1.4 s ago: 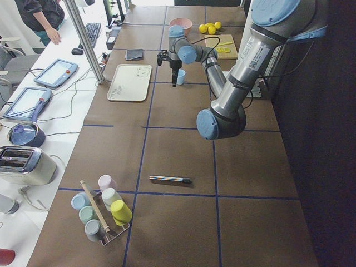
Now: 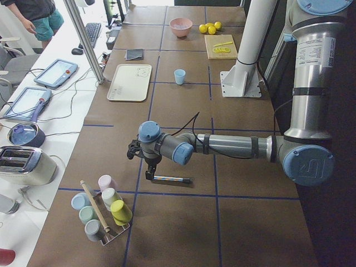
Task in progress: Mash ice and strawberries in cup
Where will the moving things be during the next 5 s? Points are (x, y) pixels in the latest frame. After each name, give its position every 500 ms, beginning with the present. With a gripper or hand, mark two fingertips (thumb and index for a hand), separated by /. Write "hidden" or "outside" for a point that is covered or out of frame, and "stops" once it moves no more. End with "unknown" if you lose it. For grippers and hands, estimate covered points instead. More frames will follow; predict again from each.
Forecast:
steel muddler with black tip: (171, 180) (171, 180) (171, 180) (171, 180) hidden hidden hidden hidden (167, 55) (175, 58) (180, 61)
human hand: (33, 26)/(35, 32) (40, 20)/(42, 25) (48, 13)/(49, 19) (59, 9)/(60, 14) (77, 7)/(77, 12) (94, 6)/(94, 10) outside outside outside outside outside
robot's left gripper: (152, 176)/(158, 160) (155, 183)/(159, 167) (159, 185)/(163, 169) (159, 184)/(161, 173) (156, 176)/(157, 171) (143, 140)/(146, 136) (136, 87)/(140, 85) (148, 59)/(153, 58) (161, 49)/(166, 48) (177, 50)/(181, 48) (177, 51)/(181, 50)

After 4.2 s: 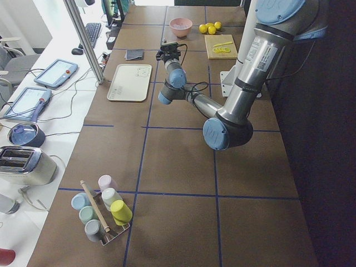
steel muddler with black tip: (167, 55) (179, 59) (180, 61) (180, 63) (180, 65) (179, 62) (178, 53) (177, 50) (173, 64) (162, 88) (155, 114)
robot's left gripper: (167, 48)/(172, 47) (178, 50)/(182, 49) (177, 51)/(181, 50) (176, 53)/(180, 52) (177, 57)/(180, 56) (176, 54)/(180, 53) (173, 45)/(177, 43) (173, 38)/(177, 37) (173, 50)/(176, 50) (162, 72)/(166, 72) (143, 103)/(147, 102)

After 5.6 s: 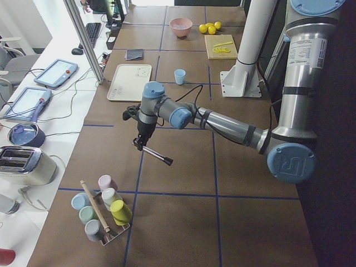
steel muddler with black tip: (155, 154) (162, 160) (169, 166) (174, 171) (178, 174) stops
robot's left gripper: (141, 154)/(144, 150) (151, 170)/(153, 165) (159, 171)/(160, 166) (166, 176)/(166, 171) (168, 178)/(169, 173) (166, 181)/(169, 167) (162, 181)/(167, 165) (159, 192)/(165, 174) (163, 194)/(168, 175) (167, 196)/(172, 175) (169, 197)/(174, 177)

